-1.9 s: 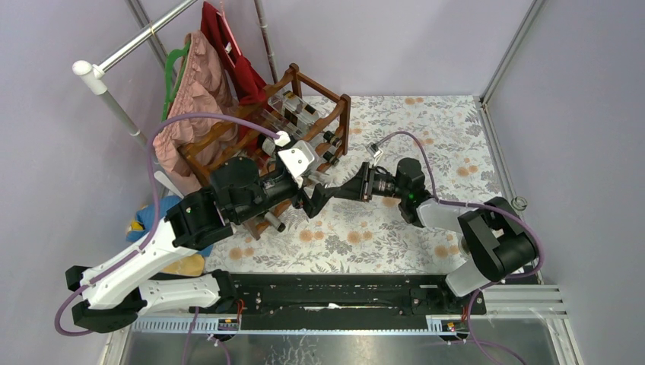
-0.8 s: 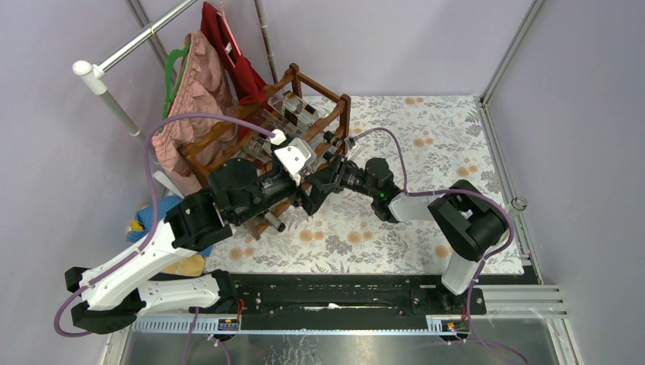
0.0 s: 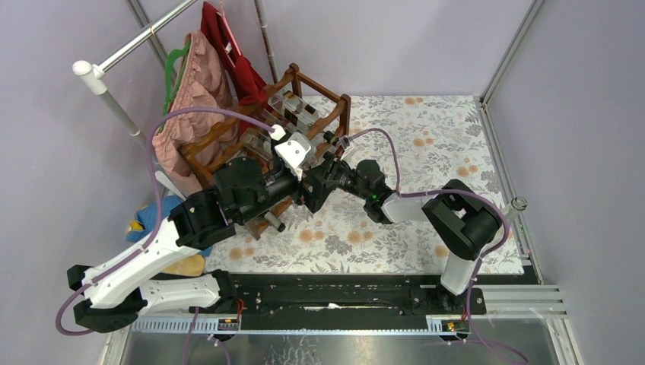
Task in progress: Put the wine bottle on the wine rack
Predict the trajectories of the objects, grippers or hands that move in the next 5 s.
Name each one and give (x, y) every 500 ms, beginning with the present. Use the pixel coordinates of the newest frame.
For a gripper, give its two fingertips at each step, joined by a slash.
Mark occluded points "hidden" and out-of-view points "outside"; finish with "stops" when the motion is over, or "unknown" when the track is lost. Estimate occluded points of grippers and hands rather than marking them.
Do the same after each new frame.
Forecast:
robot's right gripper: (298, 175)/(301, 175) (290, 176)/(293, 176) (287, 175)/(290, 175) (285, 173)/(288, 173) (282, 169)/(286, 170) (281, 168)/(285, 168) (279, 171)/(283, 169) (276, 176)/(281, 173) (277, 176)/(283, 172) (275, 177)/(284, 171) (276, 177)/(289, 166)

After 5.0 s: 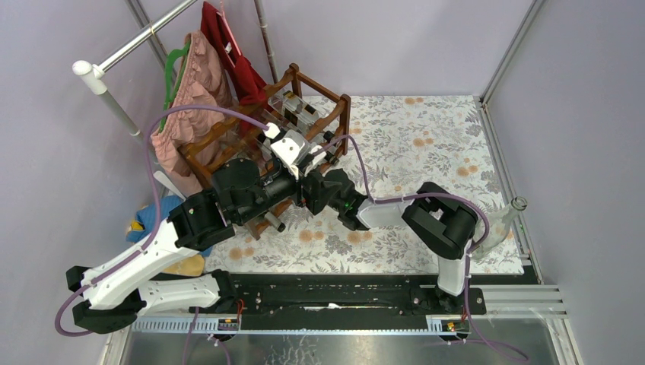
robot's left gripper: (315, 158)/(342, 183) (317, 159)/(343, 185) (316, 155)/(342, 181) (315, 167)/(340, 192) (314, 185)/(338, 204) (317, 198)/(329, 206) (303, 193)/(313, 199) (295, 186)/(309, 194) (295, 186)/(310, 195) (315, 190)/(331, 203) (313, 170)/(334, 194)
robot's right gripper: (276, 177)/(288, 167) (279, 191)/(290, 174) (300, 212)/(305, 184) (361, 223)/(367, 195) (364, 202)/(372, 175) (374, 204)/(385, 179) (374, 203)/(384, 178) (374, 203)/(384, 178) (374, 203)/(384, 178) (374, 208)/(383, 182) (393, 166)/(414, 141)

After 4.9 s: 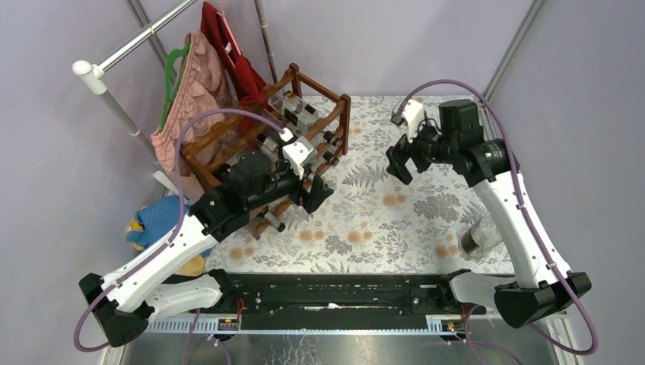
clear glass wine bottle: (491, 230) (491, 230) (491, 230) (491, 230) (491, 230) (491, 230) (491, 230) (491, 230) (489, 233) (441, 225) (390, 220)
robot's left gripper: (313, 167)/(335, 191) (331, 183)/(345, 209) (387, 206)/(394, 235) (450, 190)/(461, 218) (472, 182)/(486, 209) (485, 183)/(497, 210) (498, 193)/(504, 220) (503, 196)/(508, 217) (505, 202)/(507, 212) (461, 193)/(464, 203) (401, 188)/(405, 199)
robot's right gripper: (388, 170)/(407, 145) (429, 154)/(459, 131) (394, 142)/(418, 116) (386, 183)/(397, 147) (372, 171)/(383, 144) (362, 179)/(373, 153) (362, 180)/(373, 154) (364, 182)/(374, 155) (366, 184)/(376, 156) (397, 181)/(411, 140) (389, 171)/(404, 141)

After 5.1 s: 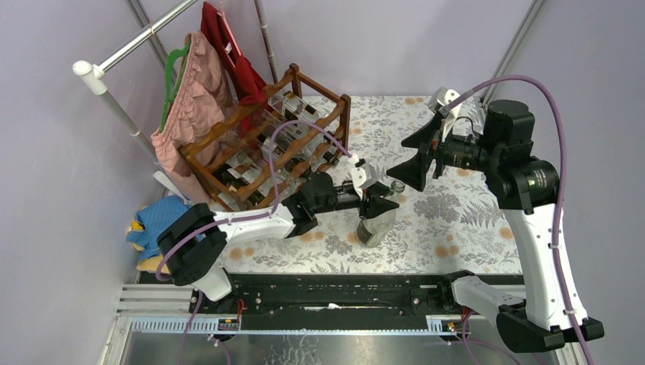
clear glass wine bottle: (377, 219) (372, 217) (371, 217) (371, 217) (371, 217) (371, 217) (375, 212) (371, 190) (371, 199) (379, 206) (386, 211)
robot's left gripper: (394, 190)/(398, 200) (380, 181)/(387, 199) (353, 174)/(367, 202) (321, 183)/(338, 210) (314, 198)/(330, 225) (313, 199)/(328, 226) (319, 198)/(334, 225) (332, 185)/(347, 213) (317, 191)/(333, 219) (328, 199)/(344, 223) (347, 193)/(363, 216)
robot's right gripper: (388, 170)/(402, 142) (387, 168)/(401, 142) (387, 172)/(399, 146) (379, 193)/(382, 163) (369, 209)/(375, 180) (371, 198)/(375, 188) (378, 190)/(382, 181) (385, 161)/(390, 153) (392, 158)/(397, 156) (400, 169)/(404, 168) (412, 171)/(416, 171)

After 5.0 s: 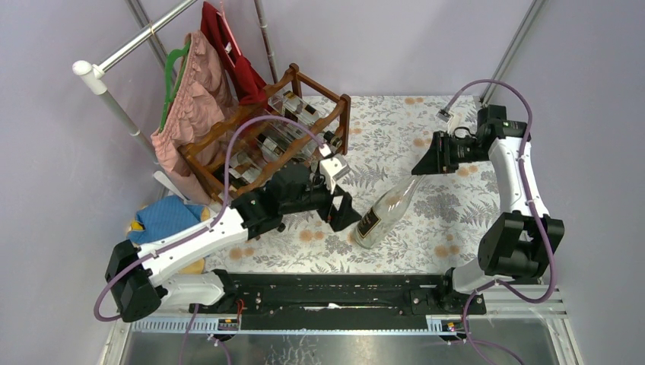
clear glass wine bottle: (386, 212) (387, 212) (387, 213) (384, 215) (383, 215) (386, 217) (391, 218) (391, 220) (391, 223) (392, 230) (392, 240)
robot's left gripper: (346, 195)/(363, 218) (360, 212)/(374, 239) (367, 211)/(379, 238) (370, 207)/(381, 234) (369, 209)/(379, 235) (370, 209)/(379, 232) (372, 211)/(375, 236) (370, 210)/(372, 235) (368, 211)/(372, 238) (367, 206)/(372, 236) (337, 188)/(354, 221)
robot's right gripper: (413, 172)/(417, 172) (418, 176)/(422, 177) (423, 179)/(426, 181) (426, 181)/(428, 183) (425, 188)/(426, 191) (424, 191)/(426, 200) (438, 184)/(450, 185) (440, 188)/(453, 179) (438, 202)/(451, 180) (420, 236)/(421, 205) (395, 252)/(389, 223)

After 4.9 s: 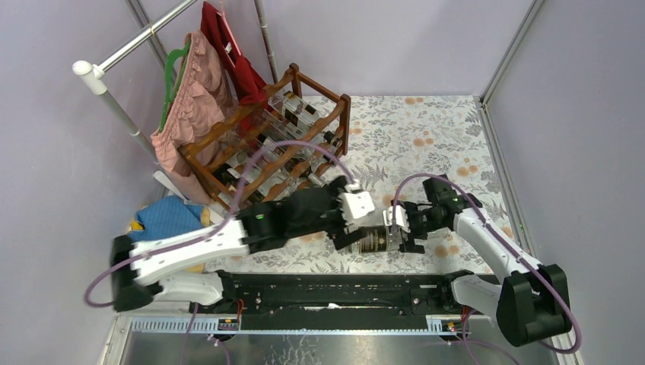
clear glass wine bottle: (393, 238) (388, 242) (381, 216) (353, 164) (321, 114) (311, 84) (309, 77) (304, 77) (300, 80) (297, 86) (295, 89)
robot's left gripper: (351, 198)/(363, 231) (304, 184)/(325, 217) (298, 182)/(319, 214) (282, 159)/(308, 192) (274, 152)/(304, 181) (267, 149)/(299, 176) (263, 146)/(298, 172) stops
robot's right gripper: (398, 250)/(392, 221) (386, 255)/(379, 230) (374, 233)/(375, 206) (342, 183)/(353, 162) (305, 123)/(322, 111) (298, 92)/(318, 78) (294, 88)/(314, 74) (289, 84)/(308, 69) (285, 86)/(304, 71) (280, 91)/(298, 74) (282, 93)/(299, 74)

